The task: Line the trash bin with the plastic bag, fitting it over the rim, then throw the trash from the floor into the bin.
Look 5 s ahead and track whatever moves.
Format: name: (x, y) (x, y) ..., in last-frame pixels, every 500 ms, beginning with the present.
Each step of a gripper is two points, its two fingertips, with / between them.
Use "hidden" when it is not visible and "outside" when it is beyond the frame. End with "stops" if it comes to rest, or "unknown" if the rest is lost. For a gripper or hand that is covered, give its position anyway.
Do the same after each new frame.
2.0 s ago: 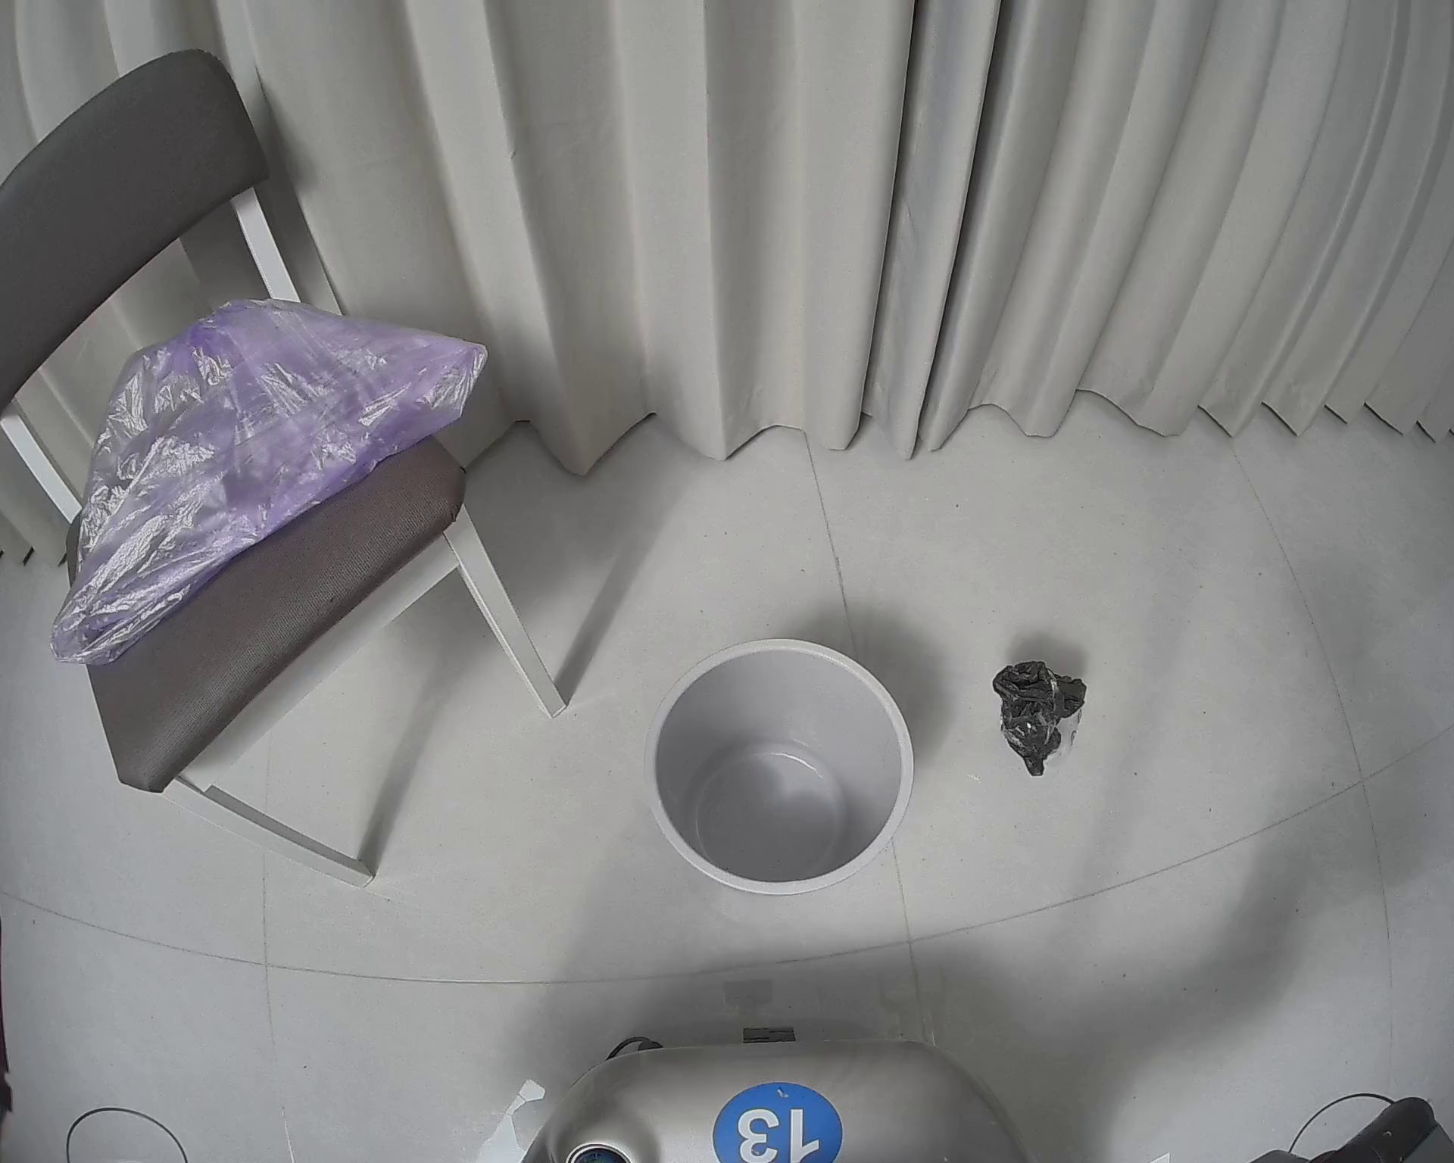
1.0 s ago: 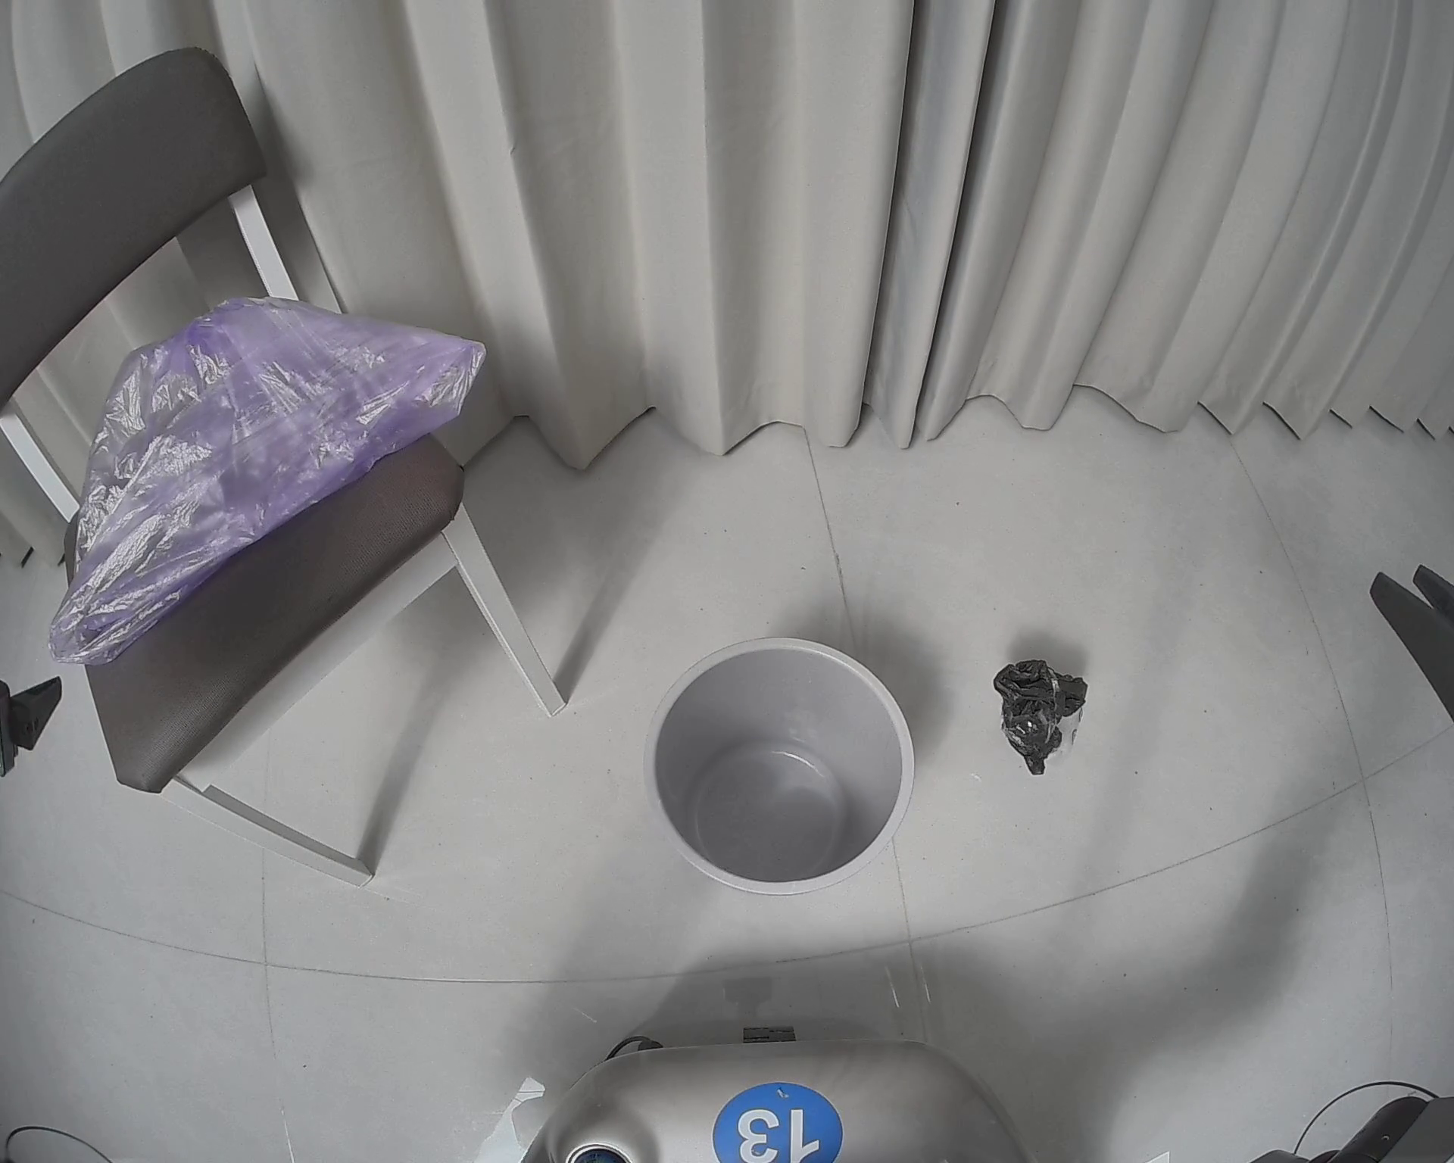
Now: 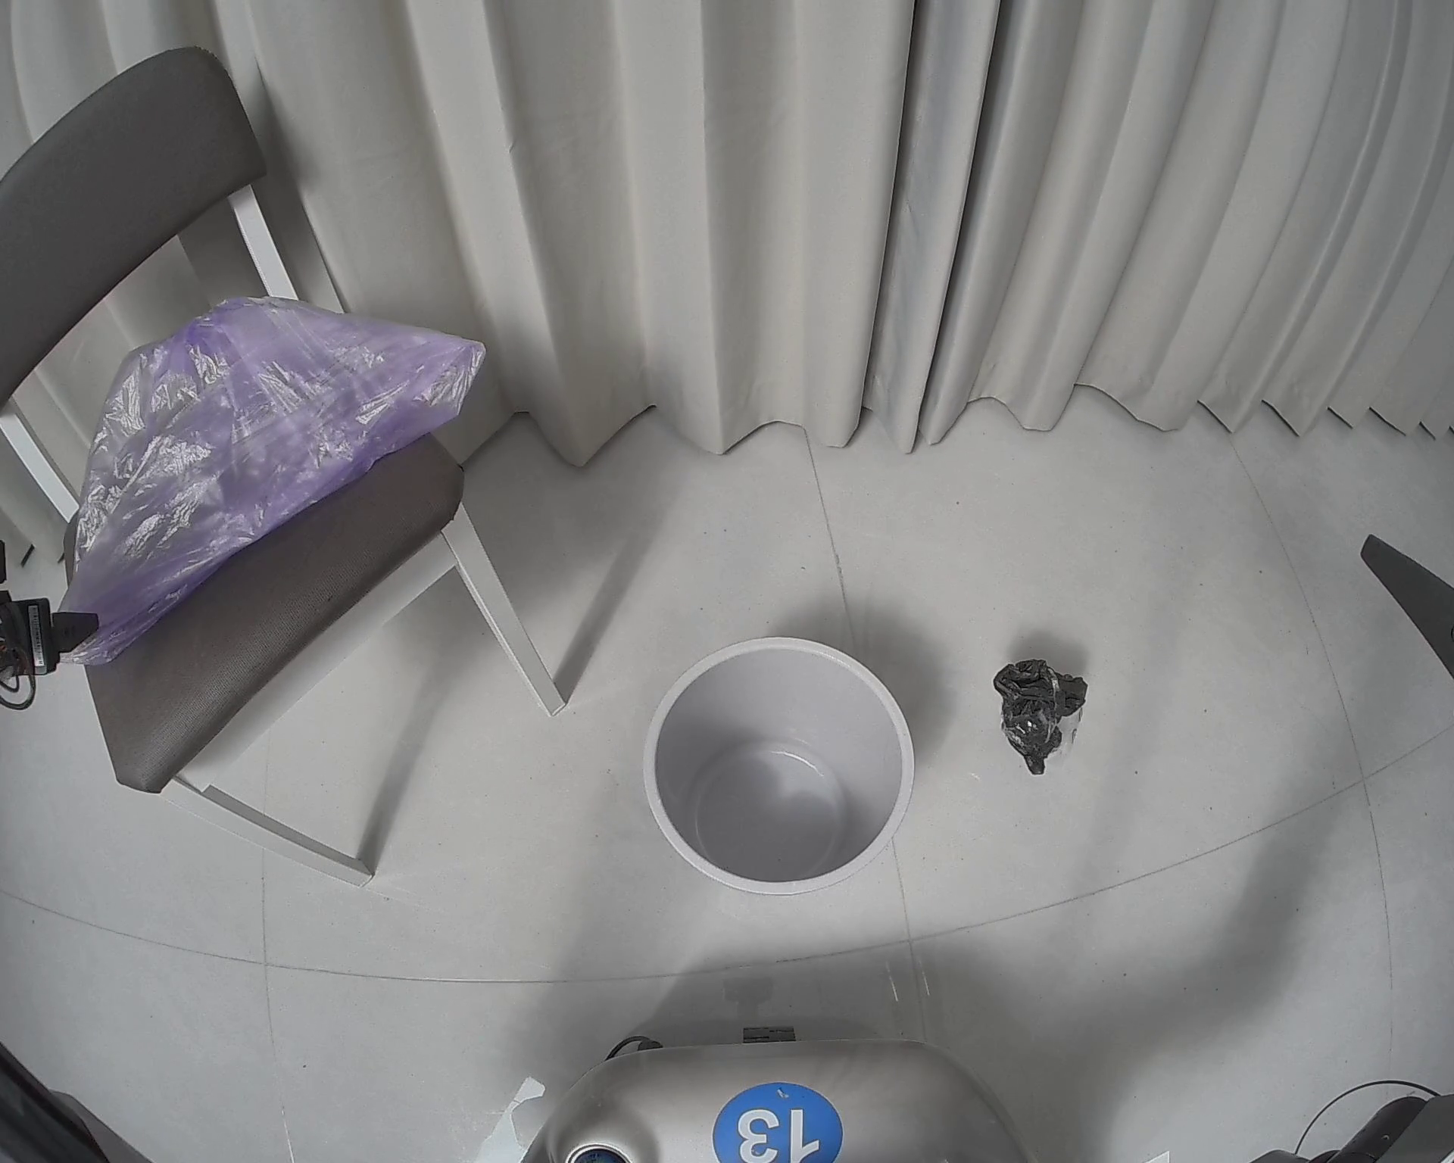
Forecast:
purple plastic bag: (236, 445) (236, 445) (240, 442) (249, 426) (259, 402) (277, 327) (318, 336) (358, 379) (360, 417) (322, 450) (310, 486)
robot's left gripper: (29, 635)/(97, 632) (51, 625)/(120, 618) (76, 625)/(96, 622) (78, 602)/(81, 601) (74, 416)/(77, 414) (88, 98)/(91, 92) (76, 4)/outside outside stops
robot's right gripper: (1367, 549)/(1401, 571) (1371, 543)/(1405, 568) (1370, 547)/(1404, 571) (1363, 549)/(1401, 573) (1181, 529)/(1270, 550) (1070, 648)/(1180, 632) (977, 583)/(1092, 592) (954, 547)/(1050, 595) (864, 628)/(971, 657) (868, 529)/(965, 586) (811, 568)/(919, 612)

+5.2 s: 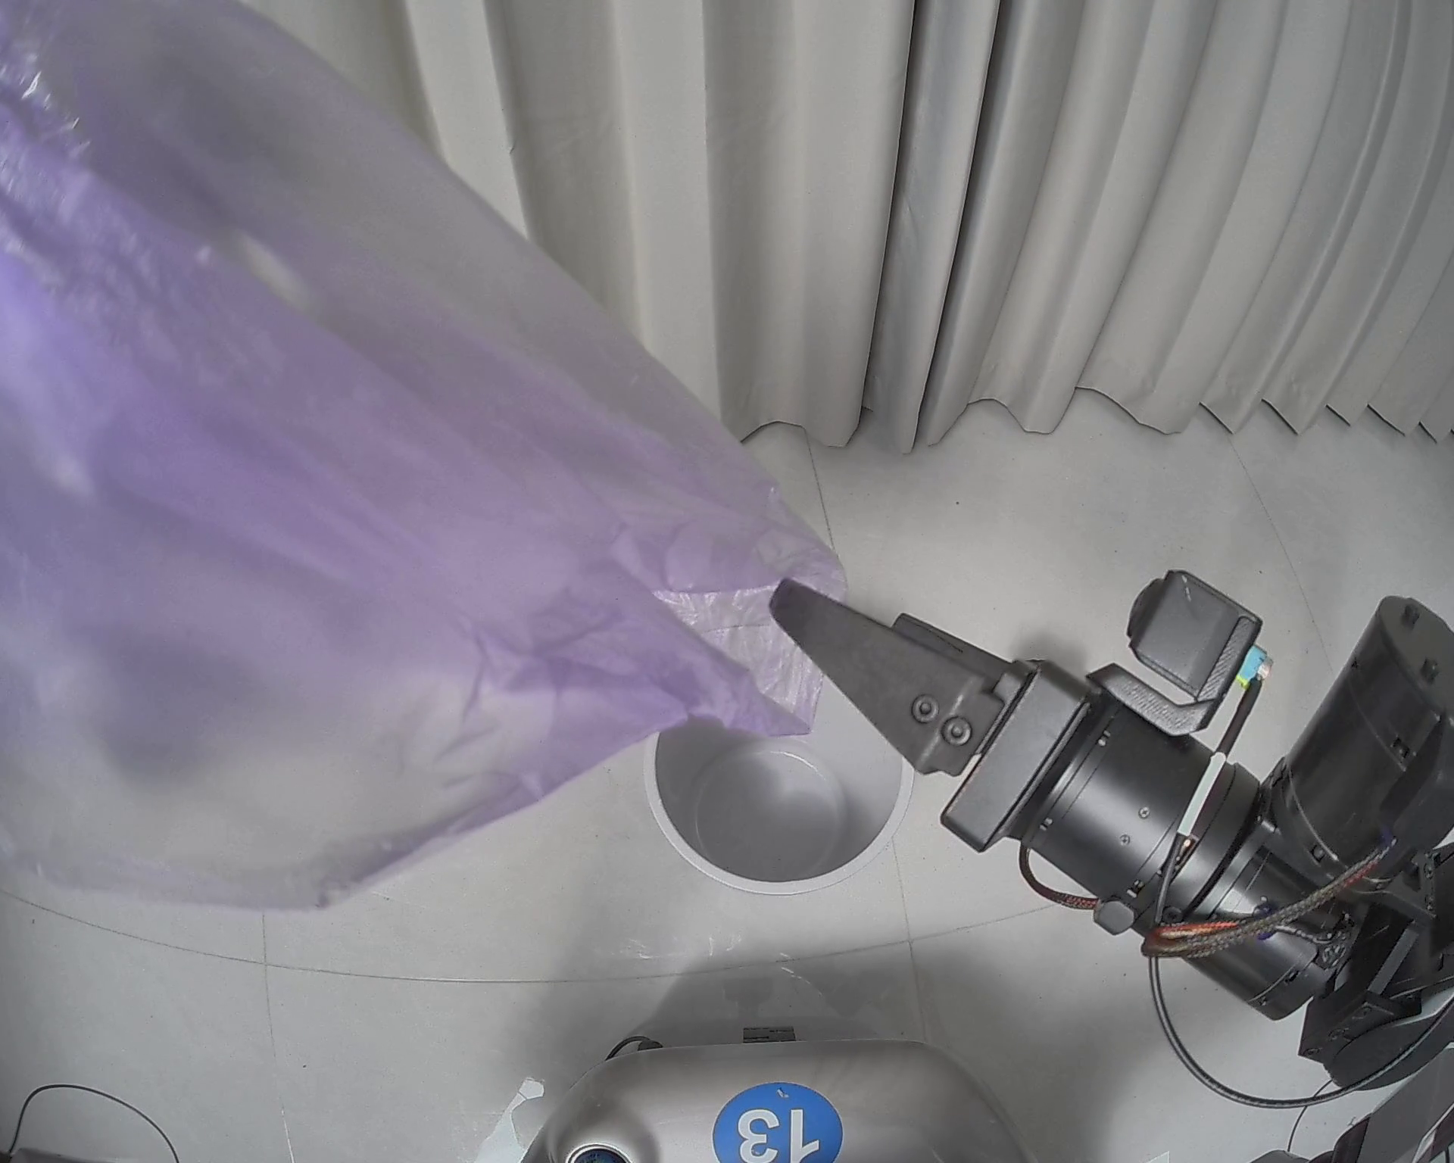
purple plastic bag: (304, 500) (300, 522) (302, 536) (352, 556) (477, 718) (670, 745) (761, 745) (800, 750) (808, 767) (830, 778) (862, 785)
robot's left gripper: outside outside outside outside outside (210, 640)/(214, 648) (448, 652)/(454, 658) (606, 657)/(612, 661) (708, 677)/(714, 681) (772, 650)/(778, 652) (827, 643)/(833, 645)
robot's right gripper: (779, 610)/(894, 641) (725, 653)/(851, 670) (773, 689)/(783, 690) (827, 680)/(833, 680) (1006, 786)/(1012, 784) (1145, 661)/(1149, 660) (1097, 622)/(1101, 622) (1024, 653)/(1029, 652) (963, 682)/(967, 682) (1026, 703)/(1030, 704) (1050, 726)/(1054, 726)

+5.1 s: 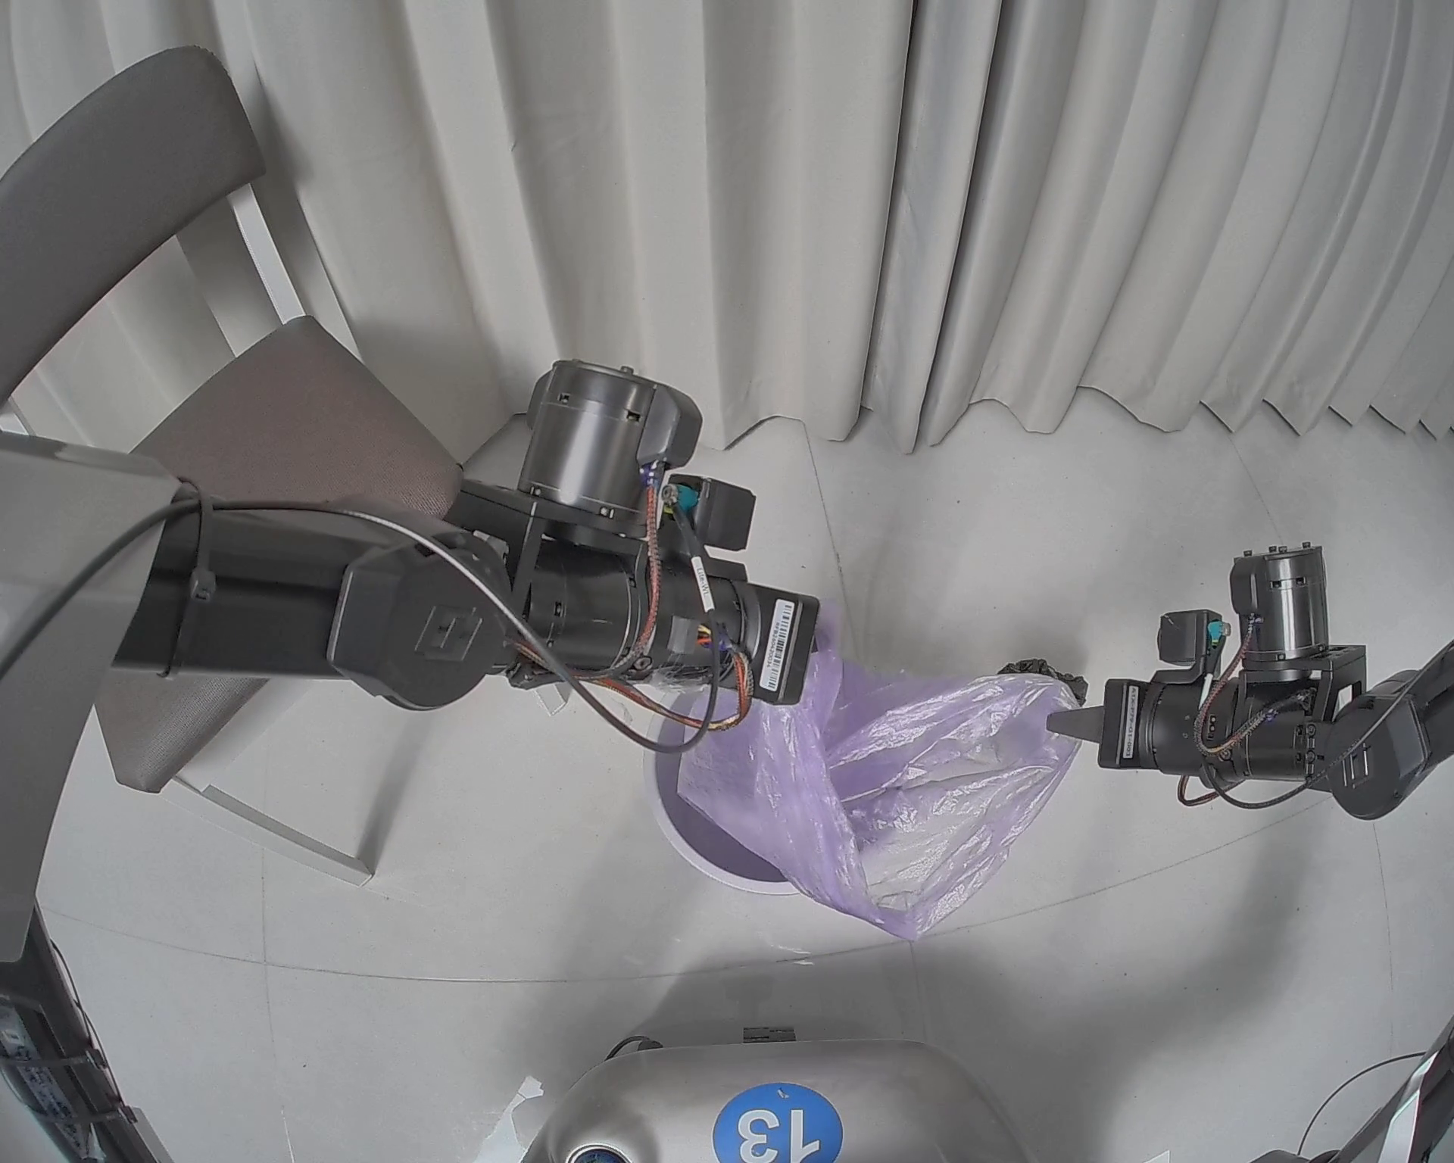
purple plastic bag: (868, 786) (844, 784) (831, 777) (816, 773) (814, 777) (827, 786) (831, 791) (810, 811) (788, 811) stops
robot's left gripper: (819, 651)/(825, 652) (746, 668)/(752, 670) (732, 689)/(737, 690) (693, 707)/(699, 708) (712, 682)/(718, 683) (793, 604)/(799, 605) (755, 637)/(760, 638) (654, 734)/(659, 735) (630, 752)/(635, 753) (620, 741)/(625, 743) (612, 728)/(616, 730)
robot's right gripper: (1050, 730)/(1053, 730) (1007, 737)/(1010, 737) (980, 694)/(984, 695) (917, 686)/(922, 686) (939, 685)/(943, 686) (987, 748)/(991, 748) (1018, 770)/(1021, 770) (980, 789)/(984, 790) (964, 798)/(967, 798) (968, 818)/(972, 818) (996, 817)/(999, 817)

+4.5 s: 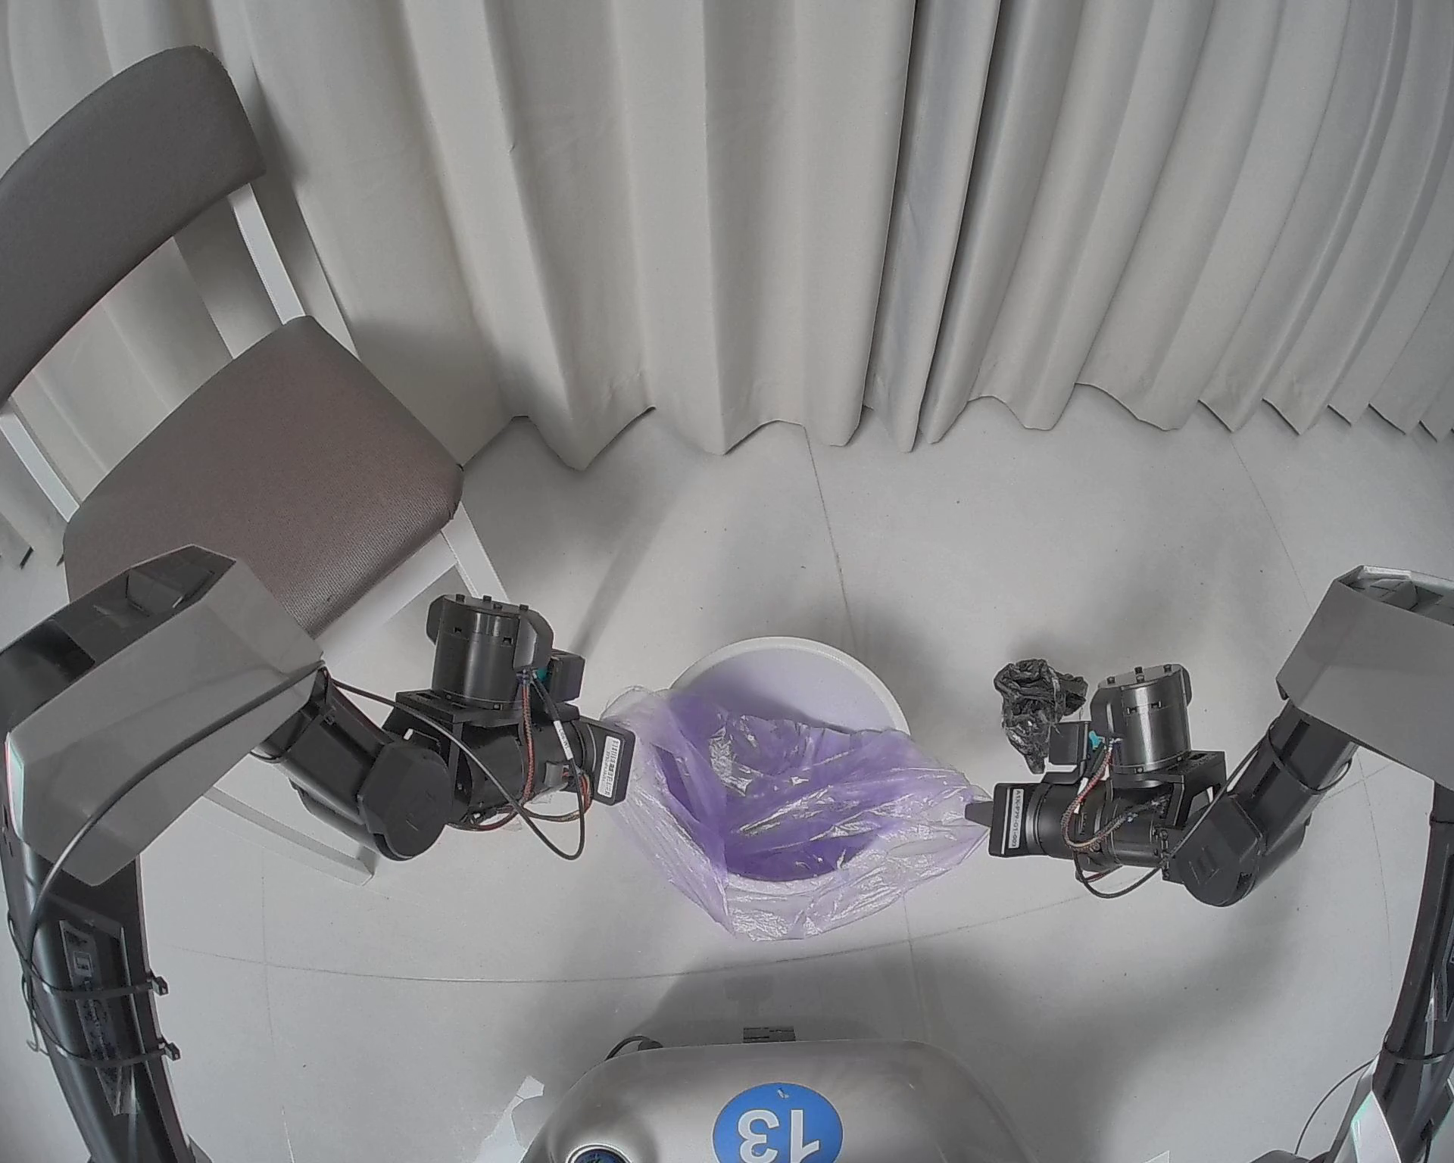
robot's left gripper: (620, 741)/(625, 743) (612, 728)/(616, 730) (618, 732)/(623, 733) (636, 725)/(641, 726) (576, 702)/(681, 727) (502, 738)/(608, 772) (453, 736)/(569, 758) (301, 694)/(411, 698) (242, 722)/(343, 722) (228, 741)/(327, 741) (235, 741)/(336, 746)
robot's right gripper: (968, 818)/(972, 818) (996, 817)/(999, 817) (973, 834)/(1054, 830) (1001, 803)/(1084, 795) (1011, 800)/(1093, 787) (979, 822)/(1064, 800) (908, 786)/(999, 748) (773, 754)/(863, 722) (717, 763)/(803, 738) (696, 770)/(780, 755) (681, 781)/(756, 772)

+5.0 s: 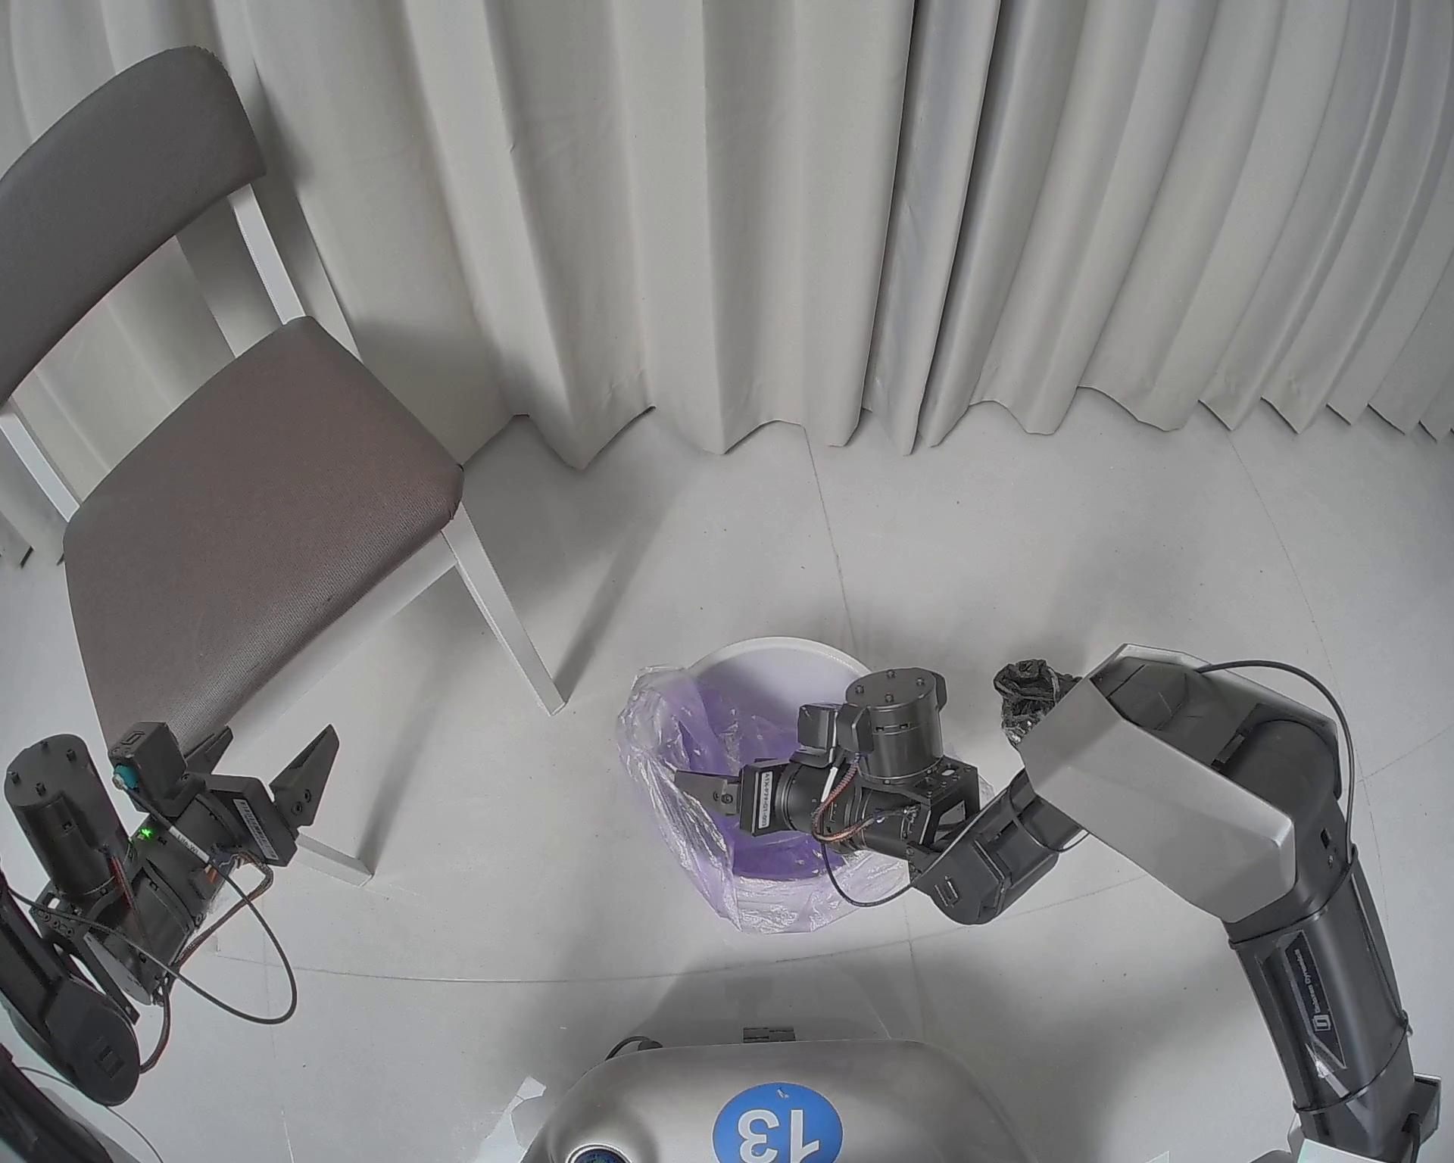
purple plastic bag: (788, 804) (795, 794) (801, 783) (789, 785) (773, 790) (771, 790) (772, 790) (785, 785) (802, 770) (797, 762) (773, 780)
robot's left gripper: (235, 741)/(336, 746) (233, 737)/(333, 742) (220, 721)/(321, 727) (226, 721)/(329, 731) (239, 742)/(340, 753) (230, 738)/(330, 748) (219, 736)/(318, 744) (210, 733)/(309, 740) (208, 736)/(305, 743) (196, 738)/(290, 744) (193, 763)/(284, 768)
robot's right gripper: (681, 781)/(756, 772) (715, 794)/(719, 793) (735, 766)/(739, 765) (678, 735)/(682, 733) (665, 799)/(675, 795) (634, 797)/(727, 754) (656, 792)/(745, 754) (696, 769)/(701, 767) (736, 704)/(740, 700) (718, 670)/(721, 665) (666, 766)/(670, 761)

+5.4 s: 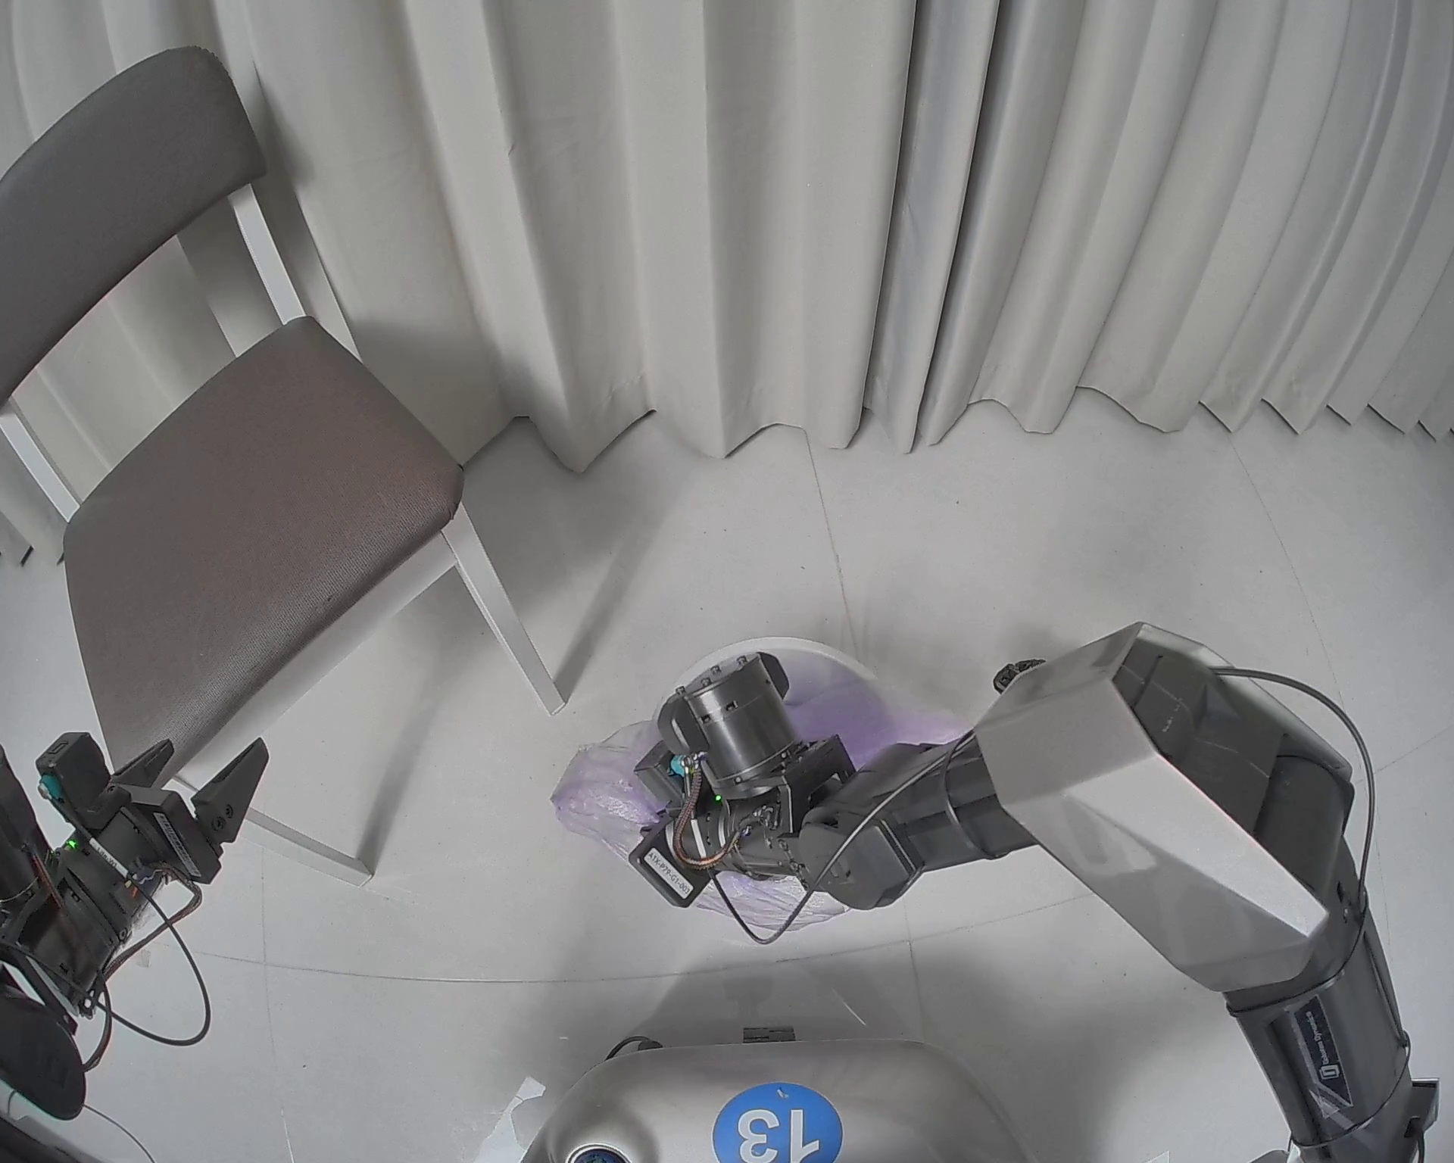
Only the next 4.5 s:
purple plastic bag: (766, 804) (767, 805) (769, 806) (770, 806) (770, 806) (768, 803) (776, 782) (787, 757) (798, 732) (786, 733)
robot's left gripper: (175, 754)/(266, 760) (173, 752)/(264, 757) (170, 751)/(260, 755) (163, 772)/(253, 777) (150, 770)/(240, 773) (146, 769)/(234, 771) (144, 767)/(232, 770) (147, 771)/(235, 775) (152, 772)/(240, 780) (179, 730)/(270, 754)
robot's right gripper: (647, 836)/(655, 827) (629, 845)/(714, 758) (749, 805)/(798, 695) (779, 822)/(817, 726) (796, 775)/(798, 768) (796, 733)/(798, 729) (810, 622)/(812, 618) (826, 556)/(830, 552) (831, 522)/(835, 520) (798, 542)/(803, 541)

